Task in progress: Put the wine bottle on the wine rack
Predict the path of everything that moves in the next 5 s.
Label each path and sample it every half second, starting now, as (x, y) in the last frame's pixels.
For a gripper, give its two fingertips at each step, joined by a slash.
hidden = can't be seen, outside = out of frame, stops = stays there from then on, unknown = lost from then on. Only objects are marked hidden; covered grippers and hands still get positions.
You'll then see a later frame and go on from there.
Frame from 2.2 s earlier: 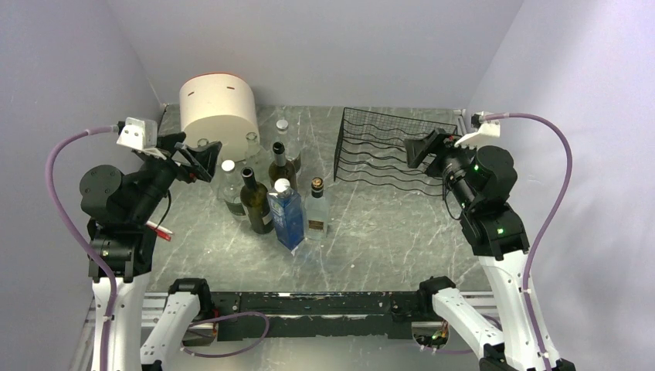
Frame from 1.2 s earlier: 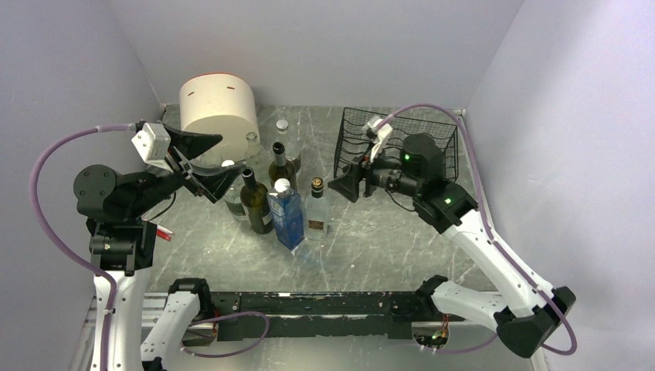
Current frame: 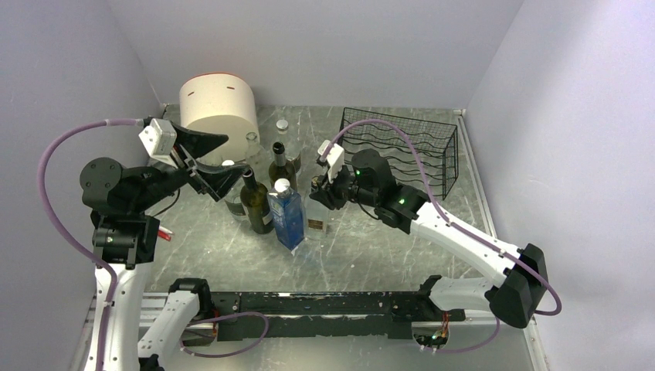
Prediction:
clear square bottle with black and gold cap: (317, 213) (331, 208) (353, 199) (366, 197) (376, 197) (379, 195) (381, 195) (380, 204) (377, 207) (374, 201) (376, 199)
robot's left gripper: (229, 137)/(249, 163) (254, 136)/(269, 162) (300, 139)/(310, 164) (355, 167)/(366, 199) (360, 184)/(373, 216) (369, 183)/(382, 213) (367, 188)/(376, 210) (376, 186)/(374, 207) (378, 182)/(372, 199) stops
robot's right gripper: (312, 193)/(317, 186) (330, 190)/(336, 184) (362, 177)/(371, 174) (387, 171)/(396, 171) (393, 172)/(403, 172) (395, 172)/(404, 172) (400, 169)/(426, 170) (401, 173)/(430, 171) (377, 202)/(406, 194) (370, 216)/(398, 208) (371, 211)/(395, 206)

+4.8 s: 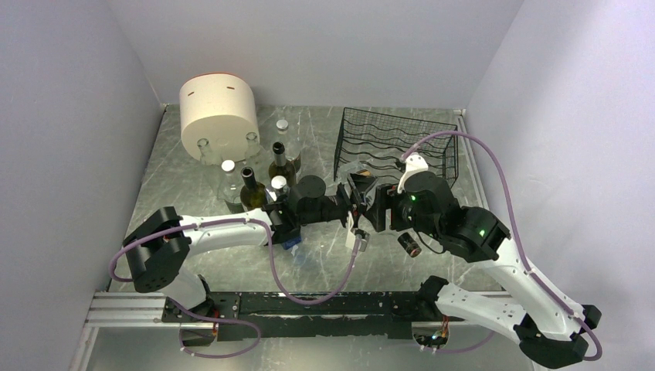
clear square bottle with black and gold cap: (374, 200) (380, 198) (404, 191) (390, 202) (372, 210) (368, 206) (365, 203) (363, 195) (360, 183) (357, 168) (354, 161)
robot's left gripper: (378, 180)/(373, 197) (381, 170)/(376, 197) (377, 155)/(381, 189) (337, 117)/(364, 149) (281, 155)/(308, 177) (285, 165)/(312, 187) (289, 160)/(316, 183) (289, 156)/(318, 178) (290, 154)/(320, 176) (283, 155)/(313, 177) (283, 155)/(313, 177)
robot's right gripper: (370, 213)/(393, 207) (376, 206)/(400, 201) (398, 197)/(424, 196) (380, 208)/(404, 206) (362, 218)/(384, 215) (360, 210)/(381, 209) (356, 208)/(378, 206) (354, 200)/(375, 198) (356, 186)/(376, 186) (349, 173)/(368, 175) (345, 165)/(364, 169)

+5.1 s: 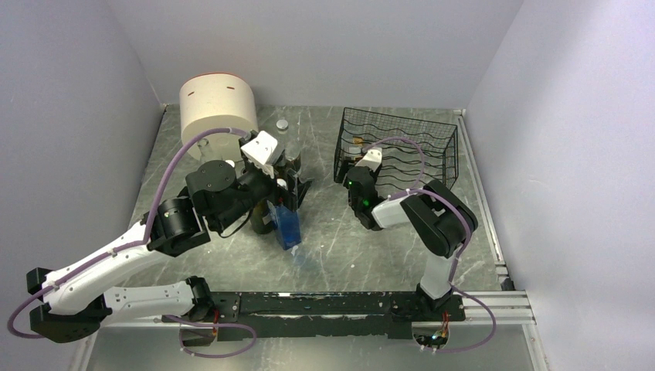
robot's left gripper: (283, 155)/(313, 177) (283, 155)/(313, 177) (282, 155)/(313, 177) (284, 156)/(313, 178) (286, 157)/(316, 179) (287, 157)/(317, 179) (287, 157)/(317, 179) (287, 158)/(317, 179) (281, 151)/(312, 173) (254, 138)/(288, 156) (232, 132)/(269, 146)
robot's right gripper: (344, 165)/(363, 168) (340, 161)/(365, 166) (343, 157)/(369, 162) (346, 176)/(368, 179) (343, 186)/(356, 188) (343, 188)/(351, 190) (343, 183)/(351, 185) (338, 181)/(357, 184) (346, 161)/(368, 161) (302, 195)/(316, 176) (279, 208)/(300, 186)

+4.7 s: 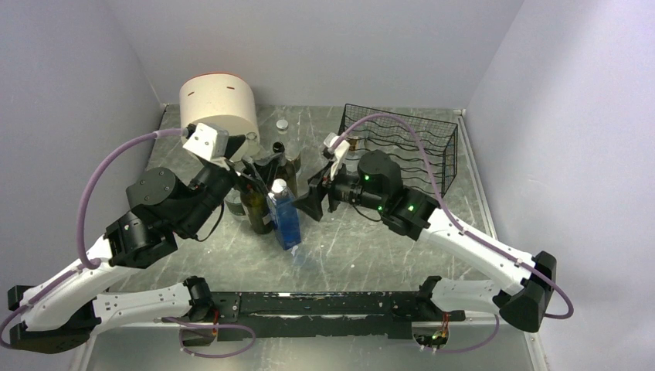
blue square bottle: (286, 216) (286, 216) (293, 216) (309, 214) (334, 214) (341, 213) (343, 214) (342, 215) (341, 212) (341, 205) (347, 200)
robot's left gripper: (245, 135)/(281, 152) (228, 131)/(266, 144) (224, 133)/(263, 144) (236, 140)/(273, 152) (276, 175)/(305, 196) (310, 199)/(331, 225) (327, 206)/(342, 234) (333, 211)/(346, 238) (338, 205)/(351, 231) (340, 204)/(349, 224) (341, 185)/(349, 206)
robot's right gripper: (292, 202)/(307, 181) (273, 208)/(297, 188) (274, 204)/(294, 192) (292, 202)/(312, 189) (327, 200)/(348, 190) (335, 199)/(356, 189) (342, 199)/(363, 189) (339, 200)/(360, 189) (341, 197)/(362, 188) (343, 198)/(366, 188) (394, 179)/(413, 175)

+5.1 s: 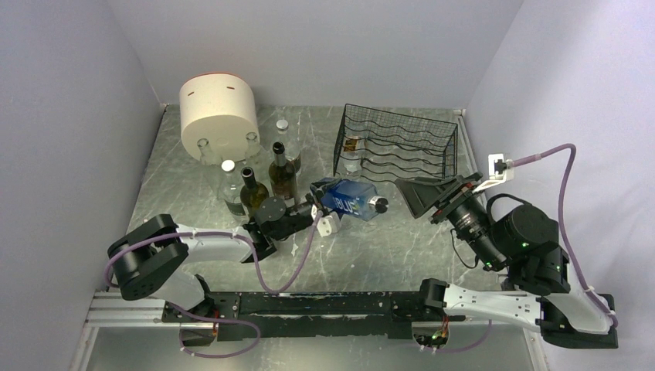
blue square bottle: (349, 199) (354, 183) (349, 180) (346, 179) (343, 176) (341, 173) (342, 174) (353, 175) (371, 175) (372, 186) (376, 199)
robot's left gripper: (343, 181)/(351, 202) (354, 162)/(362, 177) (350, 156)/(359, 169) (348, 155)/(357, 167) (347, 152)/(355, 163) (344, 148)/(353, 160) (343, 146)/(352, 158) (335, 153)/(348, 172) (318, 149)/(337, 175) (305, 136)/(335, 160) (302, 154)/(331, 173)
robot's right gripper: (398, 178)/(416, 176) (381, 188)/(401, 192) (363, 193)/(380, 200) (349, 196)/(361, 203) (343, 198)/(354, 205) (338, 194)/(352, 202) (339, 192)/(351, 200) (343, 198)/(360, 202) (361, 197)/(382, 200) (370, 206)/(393, 206) (373, 217)/(393, 218)

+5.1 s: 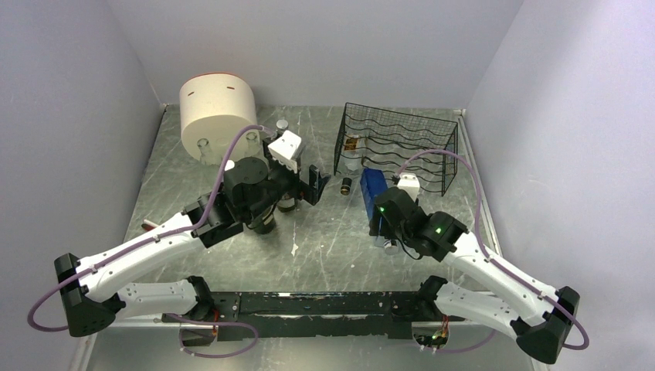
blue square bottle: (378, 203) (380, 197) (379, 188) (381, 178) (381, 170) (381, 162) (377, 159) stops
robot's left gripper: (300, 155)/(329, 174) (295, 155)/(325, 174) (292, 159)/(321, 178) (287, 159)/(314, 181) (285, 163)/(312, 185) (288, 167)/(315, 189) (291, 165)/(317, 187) (293, 163)/(320, 185) (285, 156)/(315, 176) (246, 133)/(282, 149) (226, 135)/(264, 148)
robot's right gripper: (373, 222)/(394, 223) (374, 215)/(394, 217) (370, 208)/(389, 210) (374, 200)/(393, 202) (373, 189)/(391, 192) (371, 182)/(388, 184) (369, 177)/(388, 180) (370, 163)/(393, 167) (365, 162)/(385, 163) (306, 167)/(325, 159) (274, 159)/(291, 150)

